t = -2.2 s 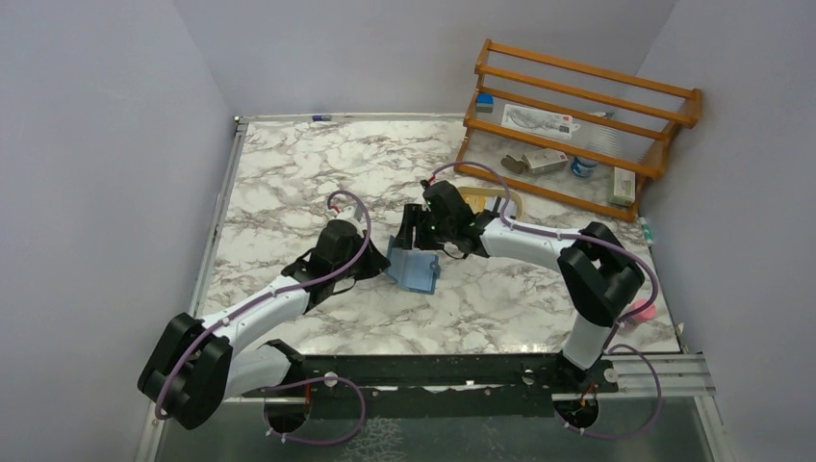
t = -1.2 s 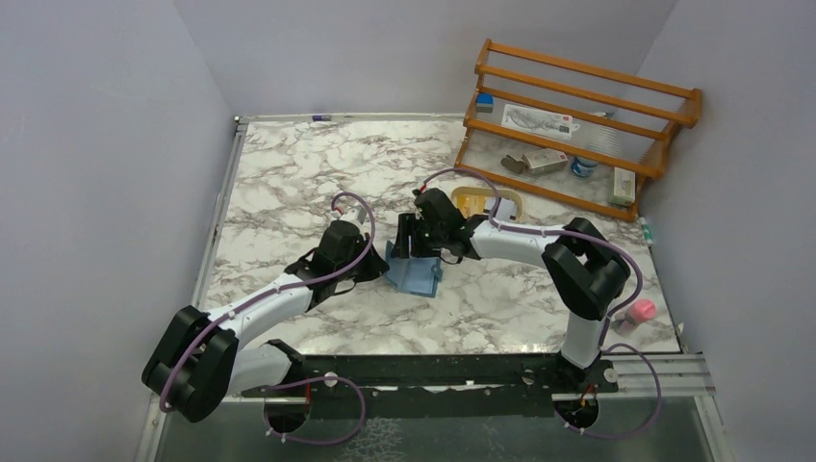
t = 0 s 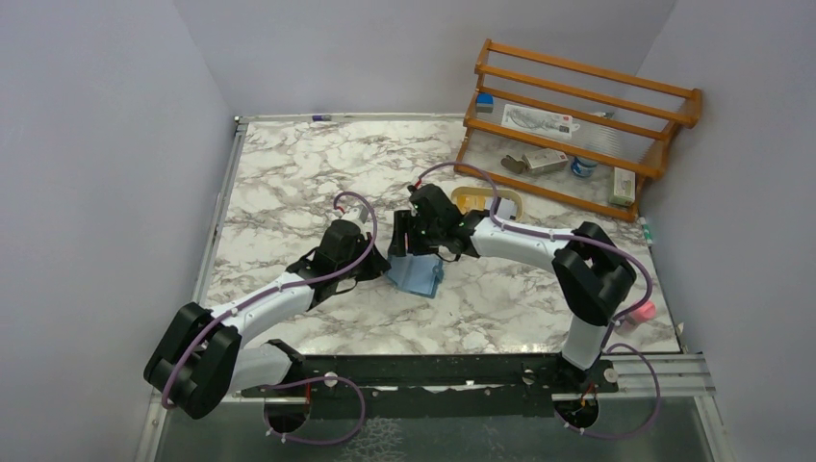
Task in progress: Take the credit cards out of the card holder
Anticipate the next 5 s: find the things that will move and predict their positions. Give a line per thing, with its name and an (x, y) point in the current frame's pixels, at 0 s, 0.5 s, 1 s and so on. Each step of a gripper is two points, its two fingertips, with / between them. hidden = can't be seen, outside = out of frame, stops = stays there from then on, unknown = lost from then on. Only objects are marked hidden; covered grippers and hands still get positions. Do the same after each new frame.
robot's right gripper: (389, 253)/(408, 251) (389, 257)/(408, 256) (388, 261)/(406, 260) (392, 267)/(411, 264) (393, 274)/(412, 268) (394, 289)/(422, 273) (390, 285)/(414, 265) (379, 278)/(402, 259) (392, 260)/(416, 247) (384, 255)/(408, 243) (379, 253)/(404, 242)

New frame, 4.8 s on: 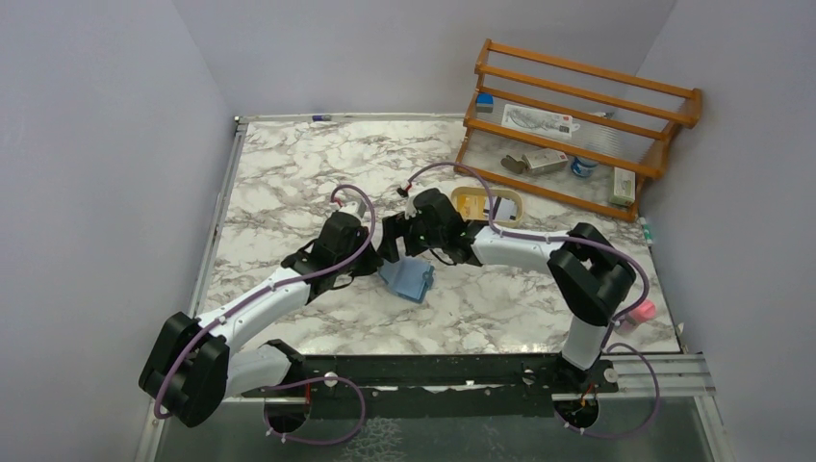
robot's left gripper: (382, 261)/(382, 261) (381, 263)/(381, 263) (383, 261)/(383, 261) (384, 261)/(384, 261) (384, 261)/(384, 261) (384, 261)/(384, 261) (383, 262)/(383, 262) (382, 263)/(382, 263) (380, 262)/(380, 262) (374, 269)/(374, 269) (399, 251)/(399, 251)
robot's right gripper: (379, 252)/(404, 241) (379, 253)/(404, 243) (385, 249)/(410, 239) (390, 249)/(417, 241) (389, 254)/(415, 246) (387, 251)/(413, 242) (386, 253)/(411, 240) (388, 264)/(413, 248) (411, 267)/(438, 250) (419, 235)/(451, 220) (423, 246)/(454, 231)

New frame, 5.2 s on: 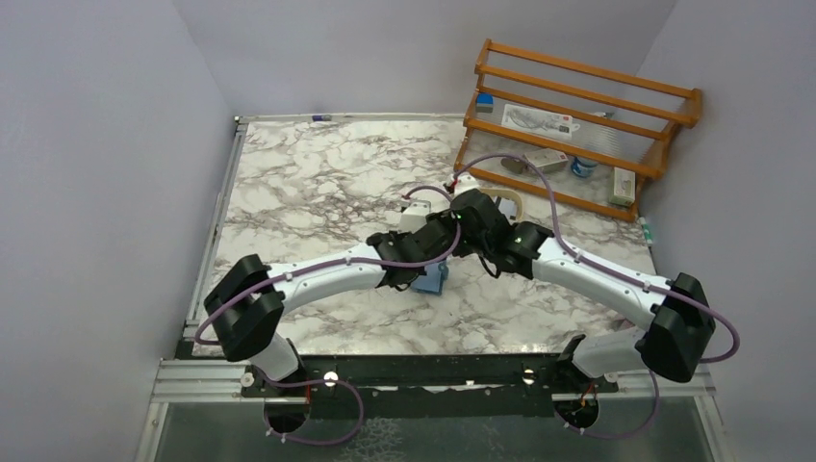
blue card holder: (425, 272) (421, 265) hidden (410, 257) (428, 263) (421, 278) (417, 279) (419, 276) (426, 272) (430, 269) (431, 268)
robot's left gripper: (408, 261)/(408, 261) (408, 249)/(408, 249) (420, 211)/(420, 211) (383, 246)/(383, 246) (410, 255)/(410, 255) (390, 285)/(390, 285) (389, 283)/(389, 283) (393, 285)/(393, 285) (399, 282)/(399, 282) (403, 280)/(403, 280) (406, 278)/(406, 278)
robot's right gripper: (433, 243)/(466, 231) (468, 234)/(504, 235) (470, 234)/(505, 237) (453, 234)/(482, 228) (437, 239)/(464, 231) (409, 263)/(426, 258) (399, 272)/(414, 272) (399, 281)/(414, 283) (403, 269)/(421, 275) (405, 259)/(426, 266) (407, 258)/(429, 264)

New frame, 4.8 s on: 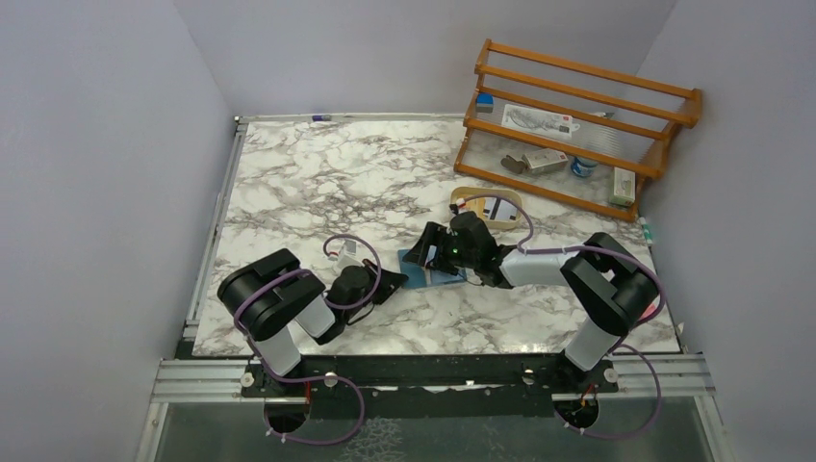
robot's left gripper: (406, 278)/(406, 278) (407, 278)/(407, 278) (408, 278)/(408, 278) (408, 277)/(408, 277) (412, 273)/(413, 272) (411, 273)/(417, 269) (408, 278)/(411, 275) (412, 276)/(412, 276) (408, 280)/(408, 280) (416, 285)/(416, 285) (425, 266)/(425, 266)
robot's right gripper: (407, 257)/(429, 264) (407, 258)/(430, 264) (405, 260)/(422, 262) (407, 265)/(424, 266) (413, 274)/(431, 274) (413, 273)/(431, 274) (414, 274)/(432, 275) (415, 273)/(432, 274) (420, 268)/(440, 270) (419, 264)/(439, 266) (414, 257)/(432, 257)

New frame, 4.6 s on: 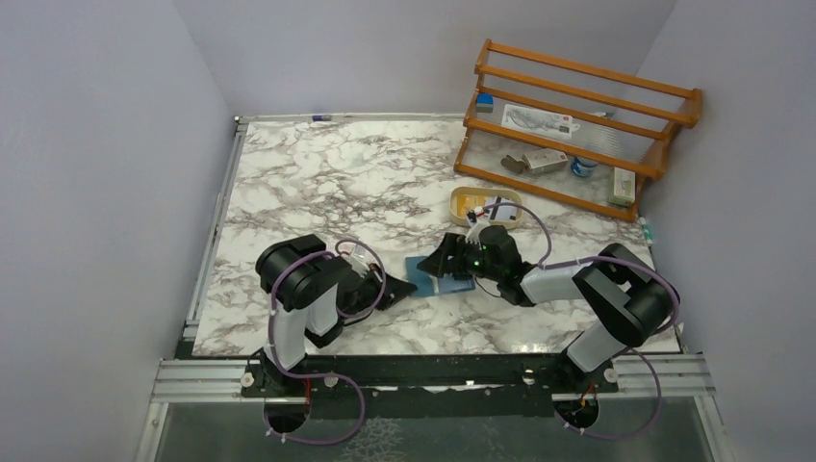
blue card holder: (440, 274) (441, 272) (441, 269) (437, 262) (434, 258) stops
robot's left gripper: (417, 285)/(417, 285) (425, 267)/(425, 267) (423, 269)/(423, 269) (417, 265)/(417, 265) (415, 267)/(415, 267) (413, 270)/(413, 270) (411, 272)/(411, 272) stops
robot's right gripper: (419, 265)/(438, 266) (414, 258)/(432, 259) (419, 265)/(431, 267) (420, 275)/(424, 280) (420, 267)/(424, 272) (418, 251)/(420, 253) (417, 261)/(417, 258) (405, 271)/(407, 265) (400, 275)/(405, 270) (405, 273)/(409, 269) (417, 268)/(421, 266)

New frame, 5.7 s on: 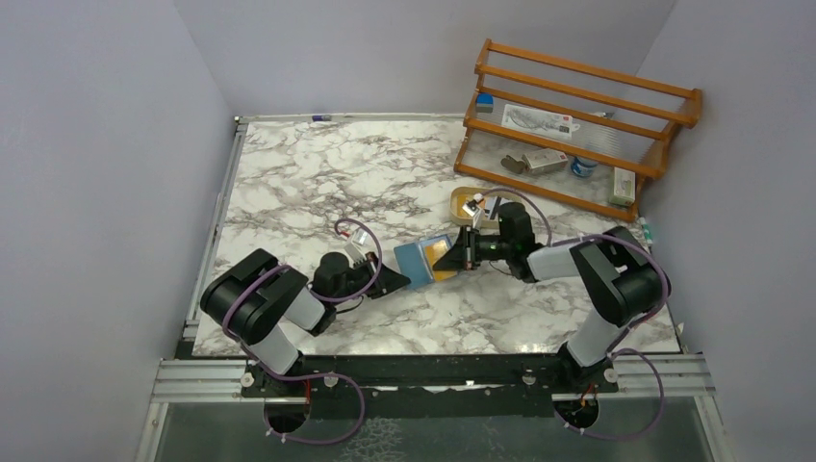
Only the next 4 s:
yellow credit card: (441, 260) (472, 198) (472, 200) (473, 202) stops
robot's left gripper: (410, 278)/(410, 278) (410, 281)/(410, 281) (410, 283)/(410, 283) (409, 289)/(409, 289) (409, 290)/(409, 290) (408, 291)/(408, 291) (402, 279)/(411, 277) (367, 233)/(398, 232) (304, 195)/(339, 187)
robot's right gripper: (435, 266)/(435, 266) (463, 204)/(464, 204) (472, 206)/(473, 206) (470, 213)/(470, 213) (461, 201)/(463, 202) (457, 196)/(471, 201) (466, 178)/(490, 184) (481, 161)/(511, 168) (488, 200)/(517, 208)

